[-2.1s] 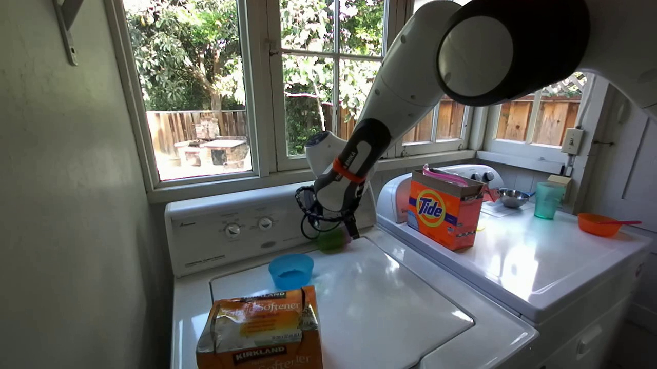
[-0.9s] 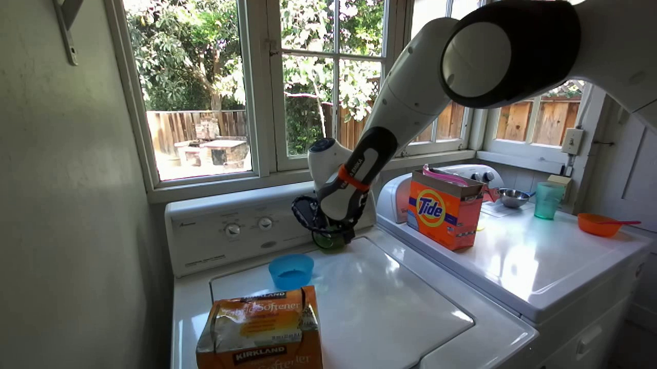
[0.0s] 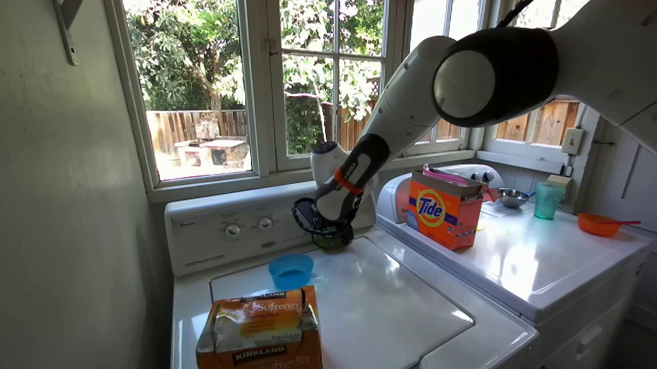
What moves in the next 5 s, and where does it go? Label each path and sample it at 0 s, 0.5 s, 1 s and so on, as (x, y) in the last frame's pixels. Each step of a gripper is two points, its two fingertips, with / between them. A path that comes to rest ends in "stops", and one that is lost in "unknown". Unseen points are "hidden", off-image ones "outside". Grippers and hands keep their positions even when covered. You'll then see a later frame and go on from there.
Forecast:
stacked green and purple cups: (331, 236) (349, 235) (379, 234) (386, 235) (385, 234) (382, 230) (381, 231) (379, 232) (378, 233) (375, 233) (372, 233)
gripper: (346, 244)/(334, 230) (364, 239)/(350, 227) (392, 234)/(378, 225) (397, 234)/(383, 227) (397, 233)/(383, 226) (394, 229)/(381, 222) (392, 228)/(381, 222) (387, 229)/(376, 223) (385, 231)/(374, 226) (386, 229)/(375, 226) (381, 226)/(369, 225)

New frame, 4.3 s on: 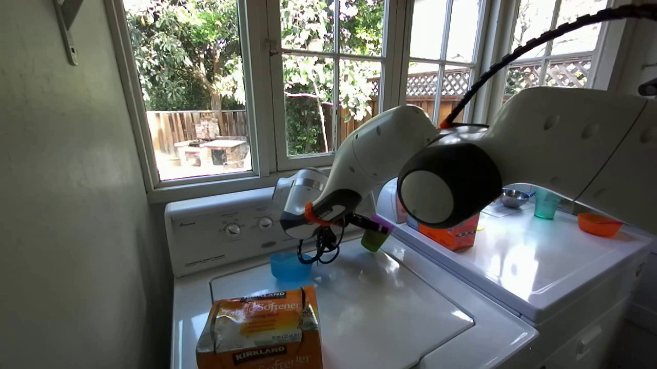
gripper: (387, 229)/(376, 226) (383, 227)/(371, 225) (376, 224)/(365, 225) (379, 222)/(368, 223) (380, 221)/(369, 222) (378, 223)/(366, 225) (374, 227)/(362, 229) (374, 227)/(360, 229) (373, 227)/(359, 229) (367, 225)/(352, 225) (359, 218)/(344, 216)

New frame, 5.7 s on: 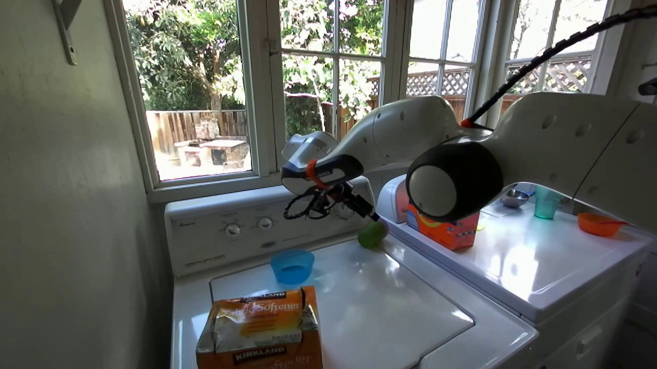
gripper: (378, 218)/(366, 215) (389, 219)/(380, 216) (402, 214)/(397, 210) (400, 216)/(398, 212) (394, 218)/(395, 217) (386, 217)/(393, 220) (378, 214)/(390, 218) (371, 217)/(386, 223) (365, 222)/(380, 230) (365, 228)/(372, 232) (367, 224)/(368, 224)

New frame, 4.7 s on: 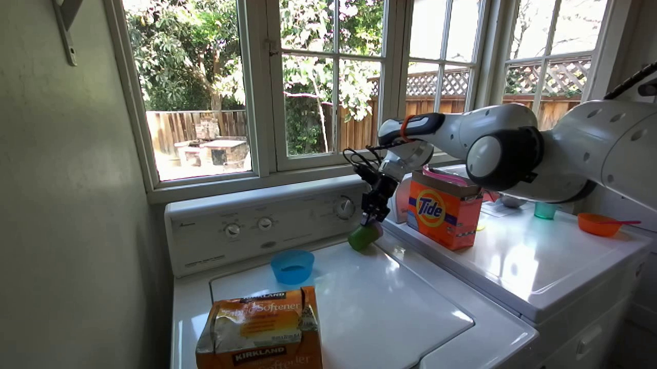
stacked green and purple cups: (365, 235) (373, 226) (363, 228) (364, 228) (362, 230) (358, 229) (350, 228) (348, 229) stops
gripper: (365, 227)/(369, 230) (369, 222)/(370, 222) (356, 226)/(358, 226) (363, 224)/(364, 224) (356, 229)/(357, 228) (355, 228)/(356, 227) (346, 227)/(347, 226) (344, 231)/(345, 230) (341, 235)/(346, 229) (337, 230)/(347, 220) (336, 213)/(343, 203)

